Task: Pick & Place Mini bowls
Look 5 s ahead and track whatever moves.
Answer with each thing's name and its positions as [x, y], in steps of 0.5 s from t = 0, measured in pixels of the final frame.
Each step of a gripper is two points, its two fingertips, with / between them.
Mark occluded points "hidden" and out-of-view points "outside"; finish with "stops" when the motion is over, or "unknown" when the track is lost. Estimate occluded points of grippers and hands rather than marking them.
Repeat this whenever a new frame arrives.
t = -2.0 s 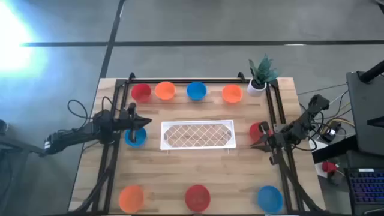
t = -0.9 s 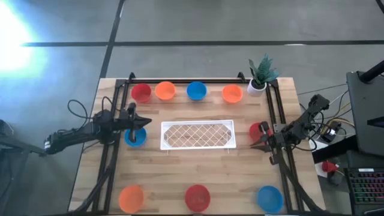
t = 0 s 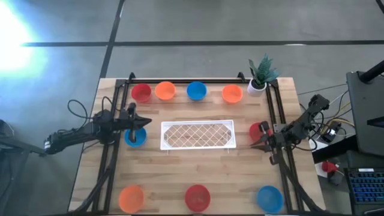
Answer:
robot's left gripper: [152, 121]/[152, 121] [152, 121]/[152, 121] [152, 121]/[152, 121] [152, 121]/[152, 121] [149, 111]/[149, 111] [144, 108]/[144, 108] [143, 122]/[143, 122] [143, 129]/[143, 129] [142, 132]/[144, 133] [145, 134]/[148, 135] [146, 136]/[148, 137]
robot's right gripper: [252, 147]/[251, 146] [255, 144]/[255, 143] [257, 134]/[256, 133] [256, 129]/[256, 128] stops

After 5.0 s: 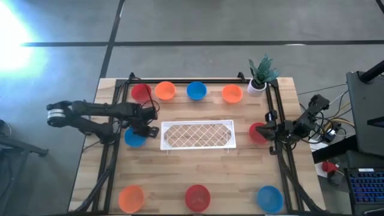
blue mini bowl: [136, 136] [136, 135] [138, 123] [142, 114] [156, 112] [170, 129] [172, 135] stops
robot's left gripper: [146, 136]/[148, 137] [146, 137]/[146, 137] [146, 128]/[146, 128] [145, 119]/[145, 119] [158, 122]/[158, 122] [169, 141]/[169, 141] [171, 147]/[171, 147] [170, 147]/[170, 148] [171, 146]/[171, 149] [177, 139]/[177, 143] [177, 114]/[178, 116]
robot's right gripper: [256, 129]/[256, 128] [256, 129]/[256, 128] [256, 129]/[256, 128] [255, 123]/[255, 122] [255, 121]/[255, 120] [255, 121]/[255, 120] [255, 121]/[255, 120] [255, 121]/[255, 120] [255, 121]/[255, 120] [260, 114]/[261, 113] [265, 105]/[265, 104]

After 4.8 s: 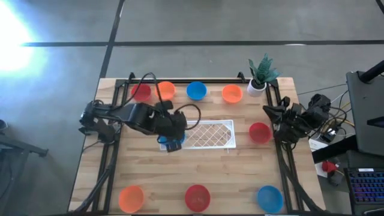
robot's left gripper: [180, 124]/[181, 127] [169, 102]/[170, 104] [161, 99]/[163, 101] [163, 101]/[164, 103] stops
robot's right gripper: [263, 108]/[263, 107] [266, 103]/[266, 102] [266, 102]/[266, 101] [265, 100]/[265, 100] [253, 108]/[254, 107] [241, 103]/[242, 102] [242, 99]/[243, 99] [242, 95]/[242, 95] [240, 98]/[244, 98] [238, 96]/[241, 96] [237, 100]/[241, 100]

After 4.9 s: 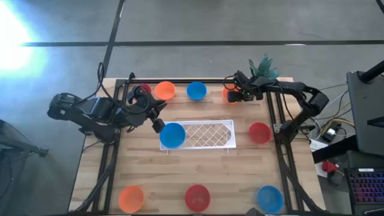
orange mini bowl: [232, 94] [230, 89] [228, 84] [219, 84] [209, 88] [206, 88] [205, 87] [205, 89] [202, 105] [199, 121] [199, 132]
robot's left gripper: [165, 101]/[167, 103] [165, 101]/[167, 103] [166, 102]/[167, 103] [174, 97]/[176, 102] [189, 91]/[192, 95] [193, 84]/[197, 88] [194, 82]/[196, 83] [194, 80]/[194, 80] [195, 89]/[196, 89] [198, 115]/[198, 115] [198, 121]/[198, 121]
robot's right gripper: [238, 99]/[241, 99] [237, 96]/[237, 96] [235, 82]/[235, 82] [224, 78]/[224, 78] [217, 79]/[217, 79] [213, 79]/[213, 79] [213, 79]/[213, 79] [213, 80]/[214, 78] [219, 89]/[222, 83] [230, 97]/[232, 91] [230, 99]/[231, 92]

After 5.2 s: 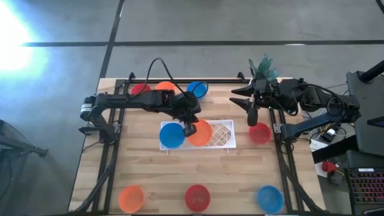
robot's left gripper: [198, 121]/[198, 121] [197, 122]/[197, 122] [197, 123]/[197, 123] [197, 122]/[197, 124] [202, 118]/[202, 120] [205, 111]/[205, 111] [196, 102]/[196, 102] [189, 102]/[189, 102] stops
robot's right gripper: [230, 99]/[231, 92] [230, 98]/[231, 92] [230, 98]/[231, 92] [230, 98]/[231, 92] [236, 105]/[238, 100] [253, 123]/[256, 120] [256, 129]/[260, 127] [249, 136]/[253, 135] [248, 138]/[252, 138] stops

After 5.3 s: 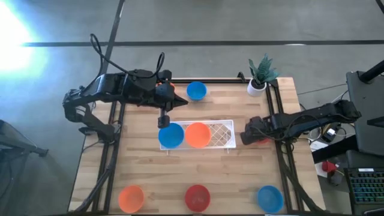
red mini bowl: [260, 133] [260, 132] [257, 127] [248, 122] [235, 119] [227, 127] [225, 130] stops
robot's right gripper: [249, 139]/[252, 139] [251, 139]/[251, 139] [249, 132]/[249, 132] [247, 126]/[247, 126] [232, 130]/[232, 130] [227, 140]/[227, 140] [225, 144]/[225, 144] [225, 146]/[224, 143] [225, 146]/[225, 142] [226, 143]/[225, 140] [230, 133]/[231, 131]

